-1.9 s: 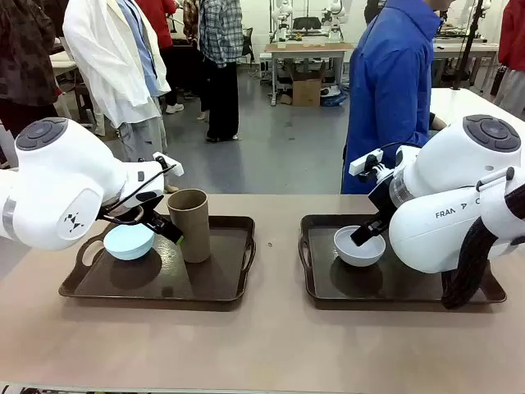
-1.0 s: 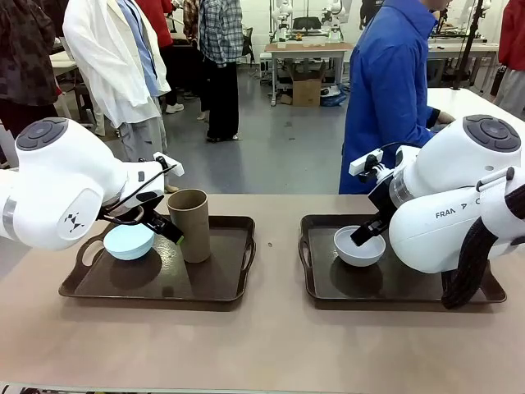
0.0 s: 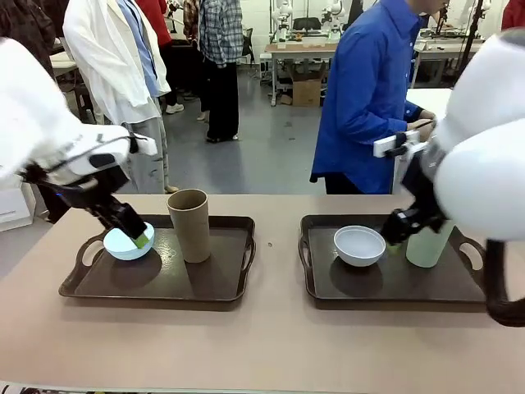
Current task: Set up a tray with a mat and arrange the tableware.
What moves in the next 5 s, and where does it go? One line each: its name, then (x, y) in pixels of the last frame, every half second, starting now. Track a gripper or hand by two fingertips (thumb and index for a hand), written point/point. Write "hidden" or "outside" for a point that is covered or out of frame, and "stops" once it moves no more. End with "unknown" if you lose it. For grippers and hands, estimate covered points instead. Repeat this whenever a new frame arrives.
teal cloth mat: (427, 135) (404, 145) (387, 154) (379, 162) (372, 170) (370, 175) (369, 175) (361, 170) (372, 165) (369, 173) (365, 172)
hand on the left: (431, 122)/(435, 130) (399, 134)/(395, 142) (375, 144)/(366, 152) (361, 151)/(354, 159) (348, 159)/(341, 167) (344, 163)/(338, 171) (342, 162)/(336, 171) (334, 166)/(328, 174) (339, 161)/(336, 174) (358, 139)/(350, 156) (355, 138)/(347, 151)
hand on the right: (429, 119)/(436, 122) (410, 130)/(416, 134) (397, 141)/(403, 145) (394, 149)/(402, 155) (391, 158)/(401, 164) (392, 163)/(403, 170) (391, 164)/(401, 171) (380, 153)/(391, 159) (372, 139)/(383, 143) (361, 137)/(368, 148) (353, 133)/(358, 144)
robot's left gripper: (145, 243)/(117, 224) (130, 241)/(99, 228) (132, 238)/(103, 231) (96, 200)/(84, 220) (49, 191)/(48, 227) (62, 178)/(61, 217) (72, 171)/(64, 207) (72, 171)/(64, 206) (108, 149)/(83, 176) (175, 123)/(133, 140) (168, 121)/(126, 140)
robot's right gripper: (426, 229)/(387, 247) (498, 227)/(448, 239) (493, 236)/(446, 242) outside/(498, 199) outside outside outside outside outside outside outside

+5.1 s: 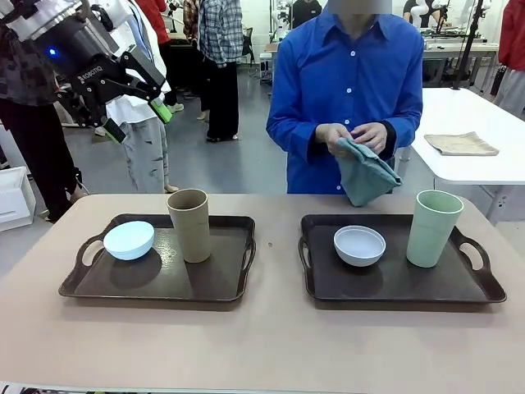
teal cloth mat: (365, 172) (357, 165) (357, 165) (349, 163) (346, 159) (342, 155) (339, 151) (339, 151) (338, 152) (341, 154) (344, 157)
hand on the left: (353, 139)/(346, 151) (360, 131)/(358, 144) (353, 129)/(354, 141) (337, 127)/(341, 137) (340, 120)/(343, 130) (344, 113)/(344, 122) (345, 108)/(344, 116) (340, 108)/(340, 116) (335, 108)/(336, 117) (322, 111)/(324, 120) (310, 114)/(312, 123)
hand on the right: (352, 132)/(356, 142) (366, 124)/(367, 134) (369, 128)/(371, 138) (385, 134)/(386, 144) (374, 124)/(374, 133) (364, 113)/(363, 121) (355, 105)/(353, 113) (353, 105)/(353, 113) (351, 104)/(352, 113) (365, 107)/(364, 116) (379, 110)/(377, 119)
robot's left gripper: (167, 121)/(125, 140) (224, 105)/(184, 122) (288, 129)/(246, 137) (308, 141)/(267, 148) (309, 140)/(268, 148) (336, 162)/(295, 169) (358, 192)/(318, 195) (363, 203)/(323, 205) (357, 217)/(318, 215) (356, 219)/(318, 216) (354, 222)/(316, 219)
robot's right gripper: outside outside (504, 172)/(519, 187) (497, 171)/(514, 186) (491, 174)/(513, 191) (480, 203)/(514, 218) (464, 202)/(496, 217) (442, 209)/(468, 225) (428, 215)/(453, 231) (424, 221)/(450, 237) (419, 224)/(445, 240)

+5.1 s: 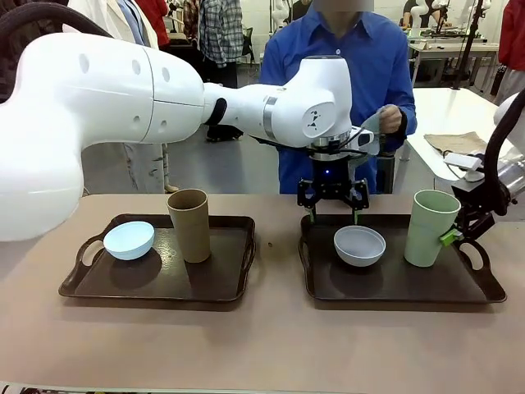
white bowl: (359, 245) (359, 245) (359, 245) (359, 244) (361, 226) (366, 170) (363, 156) stops
light green cup: (430, 227) (427, 226) (424, 225) (425, 222) (435, 202) (462, 157) (472, 143) stops
teal cloth mat: (345, 158) (341, 163) (339, 166) (345, 154) (357, 117) (371, 145) (386, 200) (399, 232) (407, 273) stops
hand on the left: (308, 115)/(310, 124) (289, 111)/(289, 120) (276, 106)/(273, 116) (281, 93)/(278, 102) (284, 61)/(294, 77) (296, 96)/(300, 111) (308, 172)/(313, 189) (314, 231)/(321, 251) (320, 250)/(312, 267) (309, 218)/(301, 227) (301, 207)/(293, 214)
hand on the right: (382, 111)/(379, 120) (399, 114)/(394, 127) (414, 115)/(409, 130) (424, 91)/(420, 107) (438, 48)/(431, 59) (460, 90)/(449, 102) (497, 181)/(489, 190) (516, 234)/(516, 250) (508, 250)/(515, 271) (454, 218)/(463, 221) (428, 206)/(436, 208)
robot's left gripper: (354, 223)/(316, 220) (355, 240)/(318, 237) (340, 245)/(331, 245) (336, 244)/(334, 244) (337, 232)/(336, 232) (339, 163)/(337, 163) (334, 154)/(332, 154) stops
robot's right gripper: (415, 228)/(441, 243) (409, 236)/(434, 250) (407, 235)/(428, 248) (412, 242)/(416, 244) (411, 214)/(433, 230) (437, 166)/(462, 187) (441, 156)/(468, 179) stops

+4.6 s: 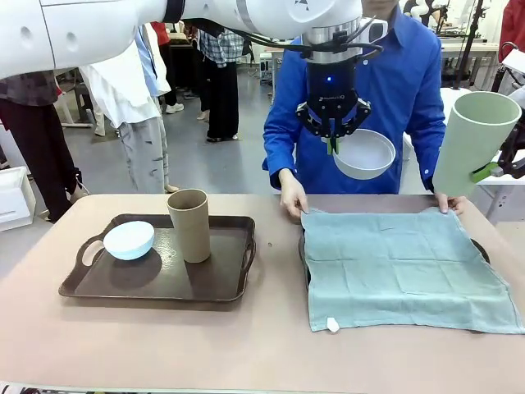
white bowl: (364, 154) (364, 155) (364, 155) (362, 173) (359, 208) (361, 220) (363, 226) (365, 237) (363, 243) stops
light green cup: (473, 142) (474, 142) (474, 143) (470, 160) (457, 196) (446, 213) (442, 218) (437, 226) stops
hand on the left: (307, 212)/(299, 219) (299, 206)/(292, 213) (292, 200)/(285, 207) (290, 196)/(284, 202) (293, 195)/(288, 202) (288, 195)/(282, 202) (289, 195)/(283, 201) (326, 185)/(321, 191) (389, 160)/(385, 167) (445, 140)/(442, 148) (479, 143)/(473, 151)
hand on the right: (444, 211)/(453, 211) (424, 205)/(431, 207) (403, 199)/(410, 203) (396, 195)/(401, 201) (400, 196)/(406, 202) (389, 195)/(395, 201) (372, 186)/(376, 193) (373, 166)/(377, 173) (398, 138)/(404, 142) (420, 120)/(427, 121) (432, 122)/(441, 125)
robot's left gripper: (335, 152)/(333, 152) (335, 152)/(333, 152) (335, 152)/(333, 152) (334, 170)/(332, 170) (330, 214)/(328, 214) (338, 218)/(336, 218) (339, 224)/(337, 224) (339, 240)/(338, 240) (356, 241)/(323, 240) (347, 235)/(321, 235) (339, 216)/(306, 217)
robot's right gripper: (443, 155)/(470, 179) (443, 155)/(470, 179) (443, 155)/(470, 179) (441, 169)/(467, 192) (431, 209)/(455, 232) (422, 219)/(444, 240) (420, 224)/(442, 245) (414, 237)/(436, 255) (415, 235)/(439, 255) (436, 227)/(458, 247) (458, 226)/(476, 242)

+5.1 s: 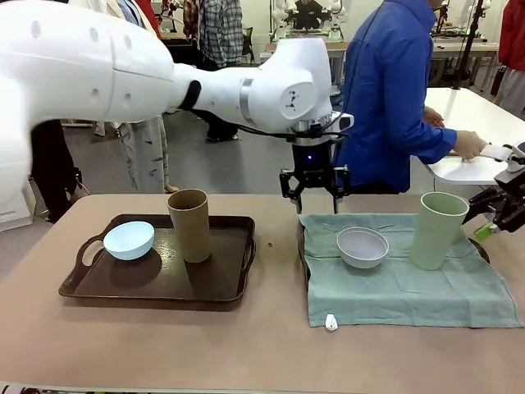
beige cloth mat: (461, 144) (461, 144) (454, 133) (428, 131) (396, 133) (353, 139) (288, 139) (223, 138) (197, 148) (177, 158) (169, 164)
hand on the left: (485, 144)/(479, 153) (484, 144)/(496, 152) (474, 131)/(478, 140) (433, 128)/(435, 137) (388, 127)/(387, 136) (337, 129)/(333, 139) (277, 126)/(271, 133) (219, 121)/(212, 126) (191, 132)/(183, 136) (166, 140)/(157, 145) (154, 145)/(143, 151)
hand on the right: (435, 122)/(444, 126) (444, 123)/(456, 126) (442, 115)/(455, 117) (419, 117)/(432, 120) (393, 122)/(405, 125) (364, 130)/(372, 135) (301, 133)/(305, 141) (234, 136)/(235, 145) (210, 149)/(212, 158) (192, 157)/(197, 166) (192, 157)/(200, 166)
robot's left gripper: (334, 211)/(301, 211) (296, 185)/(261, 182) (259, 161)/(222, 155) (260, 164)/(223, 157) (261, 162)/(224, 156) (260, 158)/(223, 154) (195, 146)/(158, 148) (131, 131)/(96, 144) (95, 136)/(70, 160) (97, 138)/(71, 161) (47, 141)/(27, 168)
robot's right gripper: (461, 222)/(477, 235) (499, 200)/(494, 210) (503, 176)/(486, 183) (507, 176)/(489, 182) (505, 176)/(487, 182) (516, 174)/(497, 181) outside/(523, 176) outside outside outside outside

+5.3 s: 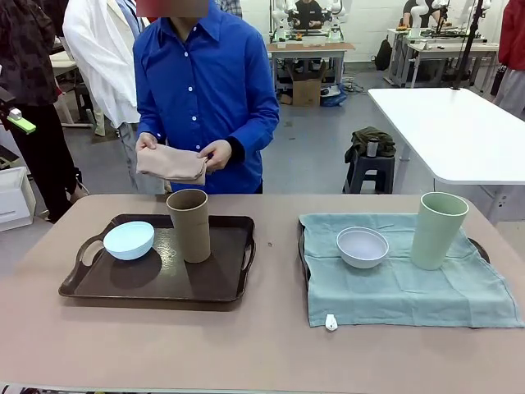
beige cloth mat: (171, 164) (171, 164) (171, 163) (171, 163) (187, 156) (196, 155) (194, 159) (196, 160) (206, 162) (204, 160) (199, 158)
hand on the left: (153, 147)/(142, 153) (151, 150)/(139, 156) (148, 152)/(136, 159) (146, 155)/(134, 162) (161, 149)/(160, 158) (174, 138)/(177, 149) (182, 122)/(181, 136) (188, 121)/(187, 133) (192, 118)/(190, 132) (182, 125)/(185, 133) (177, 121)/(181, 130)
hand on the right: (199, 156)/(206, 164) (197, 151)/(206, 160) (196, 147)/(205, 157) (194, 142)/(205, 153) (192, 126)/(200, 136) (190, 119)/(195, 128) (189, 121)/(193, 132) (194, 111)/(200, 130) (191, 124)/(201, 131) (194, 124)/(200, 132) (197, 122)/(202, 130)
robot's left gripper: (32, 133)/(18, 161) (40, 135)/(27, 163) (37, 135)/(25, 163) (38, 135)/(25, 163) (37, 129)/(22, 154) (27, 127)/outside (49, 137)/(14, 138) (54, 142)/(20, 144) (66, 148)/(32, 150) (89, 174)/(56, 175) (110, 199)/(79, 201)
robot's right gripper: outside outside outside outside outside (476, 143)/(462, 123) (363, 179)/(342, 184) (355, 184)/(335, 190) (337, 183)/(321, 197) (256, 187)/(242, 210) (225, 199)/(215, 218)

